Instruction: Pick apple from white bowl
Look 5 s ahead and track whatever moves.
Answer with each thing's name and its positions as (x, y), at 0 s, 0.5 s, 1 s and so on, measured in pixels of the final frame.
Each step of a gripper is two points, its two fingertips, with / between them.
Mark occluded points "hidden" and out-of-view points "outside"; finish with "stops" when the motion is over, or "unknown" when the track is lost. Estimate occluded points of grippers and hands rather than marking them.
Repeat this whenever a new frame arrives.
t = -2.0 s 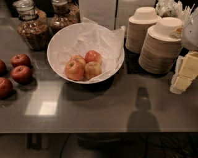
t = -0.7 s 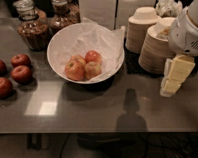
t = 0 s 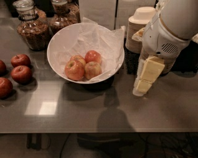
gripper with yellow fingers: (137, 94)/(133, 38) (116, 91)/(112, 36) (102, 87)/(100, 37) (92, 80)/(100, 43) (87, 77)/(99, 45) (85, 77)/(98, 46) (84, 77)/(97, 48) (88, 81)/(99, 55) (88, 81)/(99, 55) (90, 78)/(97, 60) (90, 76)/(95, 63)

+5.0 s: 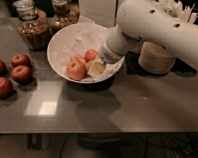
yellow-red apple: (94, 69) (95, 68) (97, 67) (98, 66) stops
large red-orange apple: (76, 70) (77, 71) (78, 71) (79, 71) (81, 71) stops
gripper with yellow fingers: (90, 76)/(95, 63) (90, 75)/(95, 63) (90, 74)/(94, 64) (91, 60)/(93, 55) (98, 38)/(97, 35) (97, 40)/(96, 37) (96, 53)/(96, 48) (95, 73)/(101, 49) (97, 83)/(107, 46) (95, 67)/(103, 30) (96, 54)/(103, 14)

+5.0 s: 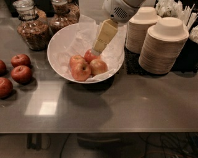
gripper with yellow fingers: (96, 54)/(103, 14) (94, 68)/(102, 32) (92, 75)/(100, 42) (91, 78)/(99, 46) (91, 78)/(99, 48) (92, 80)/(100, 52) (93, 80)/(100, 53) (94, 78)/(102, 50) (92, 75)/(101, 45) (93, 74)/(102, 44) (95, 78)/(102, 49)

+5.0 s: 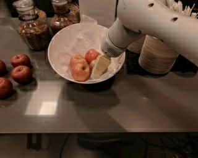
yellow-red apple: (98, 68) (98, 68) (98, 68) (99, 66) (101, 61) (101, 61) (102, 61) (102, 60) (101, 58) (103, 47) (105, 39)
large red-orange apple: (81, 71) (81, 71) (81, 71) (83, 71) (87, 69) (87, 69) (87, 69) (86, 69) (84, 69) (96, 65) (99, 65)
small red apple: (93, 57) (93, 57) (93, 57) (92, 56) (88, 53) (89, 54) stops
gripper with yellow fingers: (95, 78)/(102, 49) (96, 78)/(103, 52) (97, 77)/(104, 53) (98, 75)/(104, 55) (99, 72)/(104, 54) (99, 72)/(105, 54) (100, 72)/(105, 54) (100, 71)/(105, 51) (99, 69)/(103, 48) (103, 60)/(105, 37) (105, 53)/(107, 28)

